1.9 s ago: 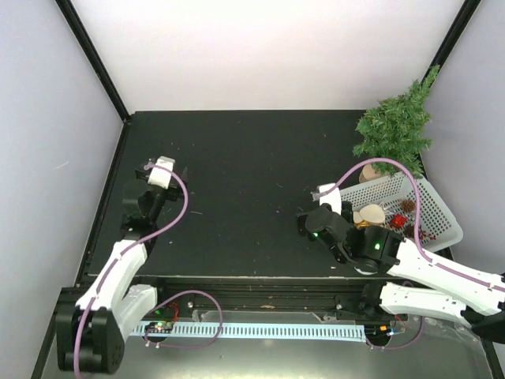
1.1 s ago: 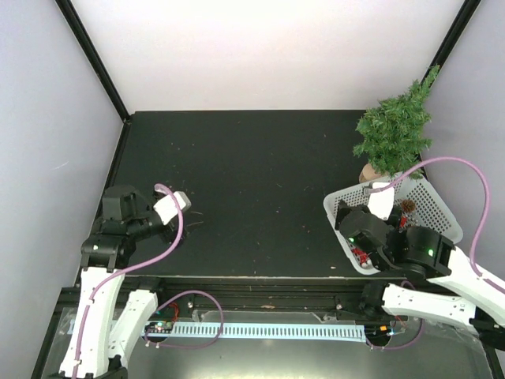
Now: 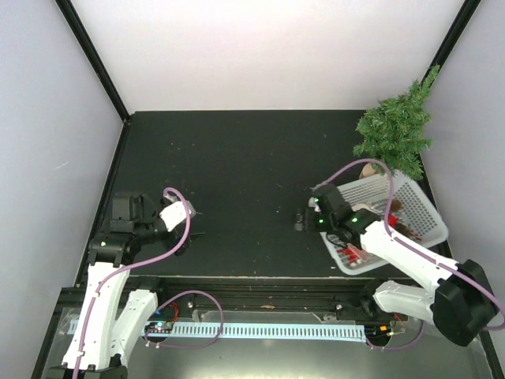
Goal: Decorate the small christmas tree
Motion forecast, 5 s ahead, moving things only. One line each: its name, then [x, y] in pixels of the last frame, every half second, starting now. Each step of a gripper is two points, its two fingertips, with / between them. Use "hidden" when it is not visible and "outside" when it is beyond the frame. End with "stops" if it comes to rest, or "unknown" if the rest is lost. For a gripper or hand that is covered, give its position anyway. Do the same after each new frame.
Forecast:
white perforated basket of ornaments: [379, 221] [321, 222] [297, 223] [297, 223] [290, 229] [252, 206] [223, 210] [209, 212] [208, 216] stops
string lights with clear battery box: [361, 246] [309, 246] [287, 246] [287, 246] [277, 251] [244, 228] [220, 234] [209, 237] [209, 241] stops
robot's left gripper: [188, 207]/[204, 235] [192, 199]/[207, 224] [236, 182]/[241, 209] [255, 191]/[259, 212] [251, 200]/[252, 203] [205, 189]/[207, 192] [174, 203]/[176, 205] [158, 212]/[161, 214] [160, 218]/[162, 220] [150, 209]/[165, 221] [136, 177]/[159, 194]
robot's right gripper: [292, 217]/[318, 217] [219, 210]/[241, 202] [276, 187]/[302, 179] [289, 200]/[316, 191] [291, 202]/[318, 193] [299, 200]/[326, 192] [296, 201]/[324, 193] [287, 201]/[316, 193] [287, 201]/[317, 193] [287, 200]/[317, 192] [296, 156]/[333, 148]

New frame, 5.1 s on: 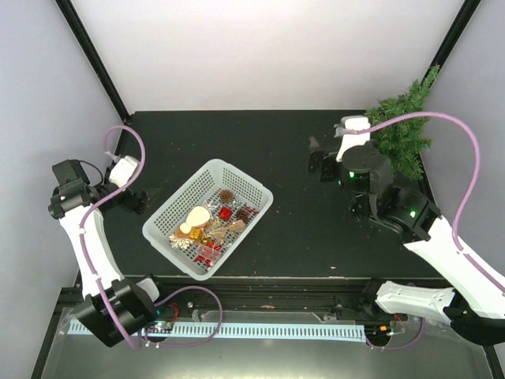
small green christmas tree: [392, 136] [392, 136] [392, 136] [392, 136] [392, 136] [390, 136] [373, 144] [335, 167] [310, 188] [304, 201] [299, 204]
robot's left gripper: [137, 174]/[160, 191] [168, 182]/[187, 200] [179, 182]/[196, 199] [180, 180]/[197, 198] [184, 183]/[200, 200] [185, 183]/[201, 201] [182, 182]/[199, 202] [174, 182]/[195, 205] [173, 183]/[194, 205] [172, 183]/[194, 205] [172, 187]/[195, 209]
robot's right gripper: [312, 140]/[352, 136] [387, 77]/[429, 95] [412, 66]/[449, 86] [417, 67]/[451, 87] [423, 62]/[446, 75] [436, 69]/[437, 69] [416, 54]/[416, 54] [362, 88]/[362, 88] [335, 116]/[335, 116] [312, 129]/[312, 129] [307, 133]/[307, 133]

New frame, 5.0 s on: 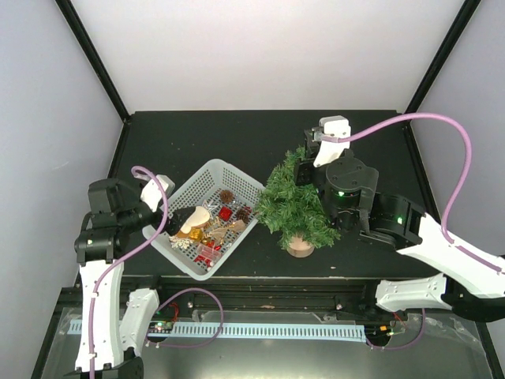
white perforated basket of ornaments: [208, 219] [208, 219] [208, 219] [208, 219] [208, 219] [208, 219] [208, 219] [208, 219] [200, 212] [191, 208] [191, 208]
small green christmas tree: [299, 204] [301, 208] [301, 207] [301, 207] [301, 207] [301, 207] [301, 207] [301, 207] [299, 204] [294, 197] [290, 187]
string lights with clear battery box: [209, 243] [209, 243] [209, 243] [209, 243] [209, 243] [209, 243] [209, 243] [209, 243] [203, 238] [196, 233] [196, 233]
robot's left gripper: [172, 187]/[195, 208] [172, 188]/[194, 209] [163, 185]/[188, 207] [157, 193]/[183, 216] [165, 197]/[188, 218] [164, 187]/[186, 204] [167, 181]/[188, 198] [169, 184]/[187, 199] [159, 181]/[177, 193] [147, 180]/[167, 191] [141, 171]/[167, 185]
robot's right gripper: [307, 133]/[307, 133] [305, 142]/[328, 139] [335, 137]/[361, 132] [349, 182]/[353, 181] [345, 240]/[345, 240] [318, 255]/[318, 255] [312, 250]/[312, 250] [309, 250]/[309, 250] [302, 253]/[302, 253] [298, 256]/[298, 256] [294, 249]/[294, 249]

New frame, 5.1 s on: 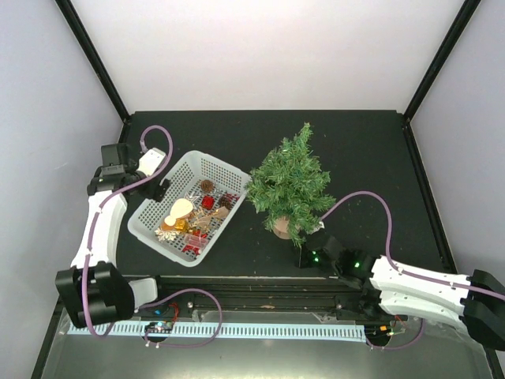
robot's left gripper: [143, 171]/[169, 185] [144, 168]/[171, 185] [165, 193]/[184, 213] [192, 206]/[200, 225] [202, 217]/[205, 230] [203, 216]/[207, 233] [198, 202]/[205, 217] [201, 214]/[206, 222] [201, 220]/[206, 229] [202, 224]/[207, 232] [206, 234]/[206, 235]
robot's right gripper: [292, 247]/[292, 247] [298, 247]/[301, 247] [306, 235]/[329, 236] [308, 231]/[331, 233] [308, 231]/[330, 233] [308, 233]/[330, 235] stops

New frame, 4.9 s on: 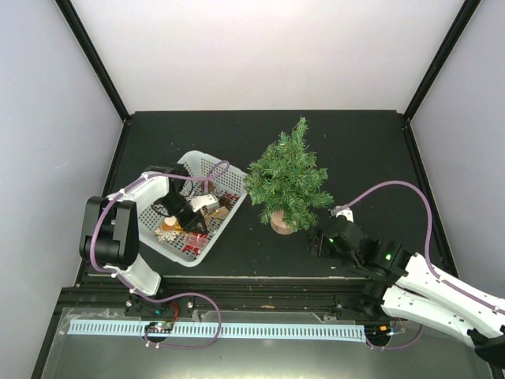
string lights with clear battery box: [196, 233] [196, 229] [190, 211] [184, 196] [176, 184] [169, 177] [166, 179] [162, 182] [161, 186] [164, 186] [182, 178]
robot's left gripper: [206, 234]/[206, 234] [202, 208]/[202, 208] [185, 158]/[185, 159] [177, 144]/[178, 144] [152, 122]/[153, 123] [142, 121]/[143, 121] [140, 122]/[141, 122] [131, 128]/[132, 129] [131, 138]/[131, 138] [127, 145]/[127, 146] [139, 145]/[140, 145]
robot's right gripper: [308, 236]/[329, 238] [308, 236]/[329, 237] [311, 231]/[331, 231] [314, 208]/[334, 203] [279, 188]/[301, 173] [226, 209]/[247, 188] [201, 226]/[225, 204] [194, 224]/[219, 202] [187, 227]/[207, 206] [201, 197]/[201, 197] [218, 162]/[218, 162]

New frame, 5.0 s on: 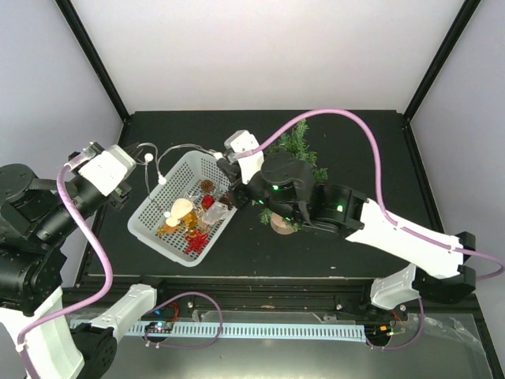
string lights with clear battery box: [184, 177] [223, 187] [236, 198] [240, 197] [245, 189] [247, 180] [249, 172] [261, 171] [273, 170] [279, 169] [285, 172]
robot's left gripper: [140, 145]/[141, 145] [162, 165]/[162, 165] [177, 172]/[177, 172] [183, 165]/[183, 165] [189, 143]/[189, 143] [194, 121]/[194, 122] [206, 111]/[207, 111] [230, 98]/[230, 99] [259, 74]/[259, 75] [283, 80]/[283, 80] [297, 90]/[297, 91]
robot's right gripper: [219, 162]/[219, 162] [278, 173]/[278, 173] [306, 200]/[306, 200] [306, 217]/[306, 217] [307, 221]/[307, 221] [299, 223]/[299, 223] [297, 224]/[298, 223] [303, 209]/[322, 201] [352, 146]/[374, 149] [327, 110]/[343, 115] [302, 115]/[313, 114]

